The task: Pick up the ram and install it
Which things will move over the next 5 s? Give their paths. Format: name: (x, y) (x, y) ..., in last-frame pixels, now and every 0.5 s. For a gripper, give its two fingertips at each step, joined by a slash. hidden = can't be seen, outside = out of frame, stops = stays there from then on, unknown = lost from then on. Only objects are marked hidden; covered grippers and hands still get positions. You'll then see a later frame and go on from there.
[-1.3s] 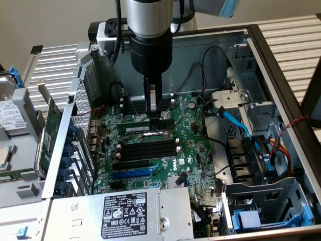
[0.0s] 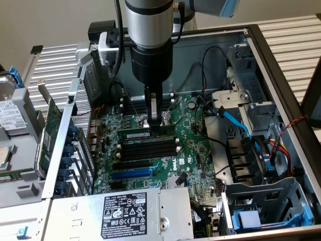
green RAM stick: (146, 133) (146, 134) (146, 136) (146, 137) (146, 139) (147, 139) (147, 141) stops
black two-finger gripper: (155, 132)/(155, 129) (156, 133)/(156, 130) (156, 134)/(156, 132) (156, 136)/(156, 133) (156, 137)/(156, 135) (156, 138)/(156, 135) (156, 139)/(156, 137) stops

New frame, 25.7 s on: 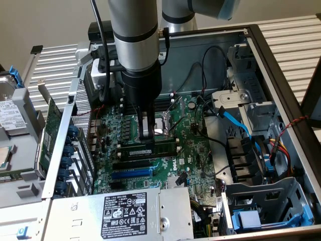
black two-finger gripper: (149, 150)/(149, 147) (150, 149)/(149, 146) (150, 149)/(149, 144) (150, 148)/(149, 143) (150, 148)/(149, 141) (150, 148)/(149, 141) (149, 148)/(149, 141) (148, 147)/(148, 141) (147, 146)/(147, 141) (147, 145)/(146, 141) (146, 144)/(146, 141)

